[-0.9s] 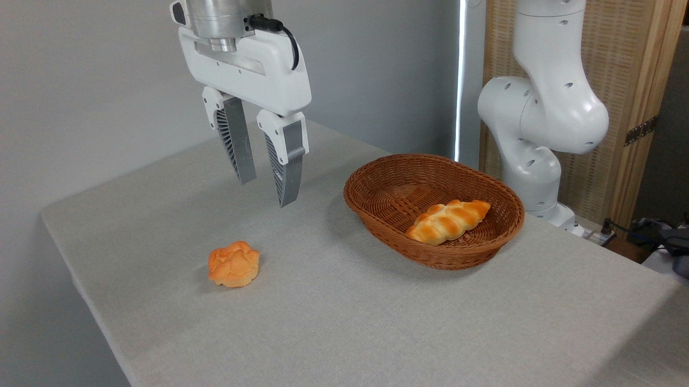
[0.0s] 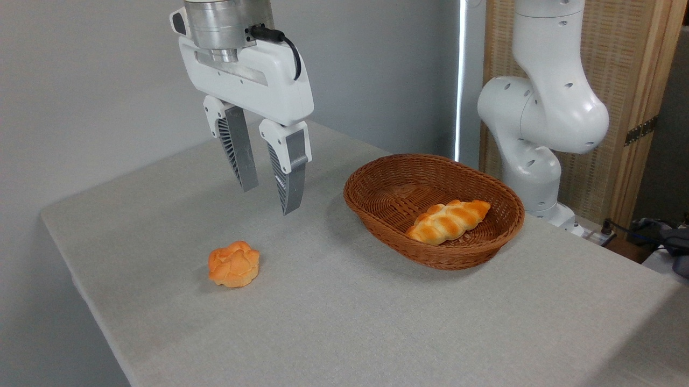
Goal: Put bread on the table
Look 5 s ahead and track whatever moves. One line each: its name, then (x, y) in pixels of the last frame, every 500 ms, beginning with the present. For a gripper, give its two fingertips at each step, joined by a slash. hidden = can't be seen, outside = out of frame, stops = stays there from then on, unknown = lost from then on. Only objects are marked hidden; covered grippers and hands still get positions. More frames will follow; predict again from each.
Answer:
robot gripper: (250, 190)/(291, 213) (252, 191)/(292, 215) (297, 183)/(338, 205) (358, 178)/(392, 203) (399, 191)/(421, 217) (426, 204)/(448, 230) (434, 211)/(454, 234) (433, 212)/(452, 236) (434, 214)/(449, 235) (434, 214)/(448, 234) (437, 217)/(445, 229)

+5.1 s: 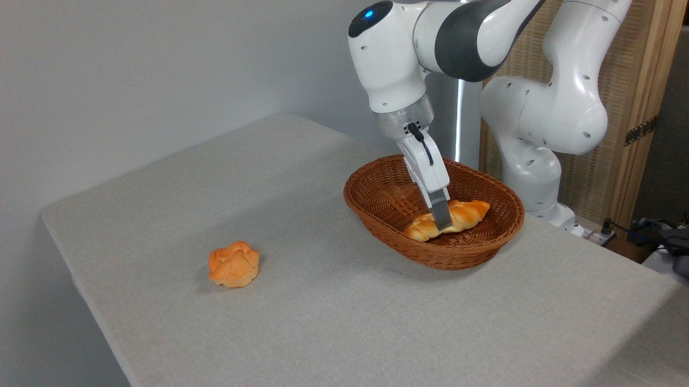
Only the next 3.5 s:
braided golden bread loaf: (447, 219) (425, 202) (388, 199) (306, 247) (272, 275) (276, 319) stops
robot gripper: (437, 217)/(445, 228) (416, 197)/(420, 205) (380, 193)/(388, 201) (300, 242)/(305, 253) (269, 271)/(271, 282) (266, 259)/(272, 295) (256, 213)/(283, 241) (248, 176)/(291, 199)

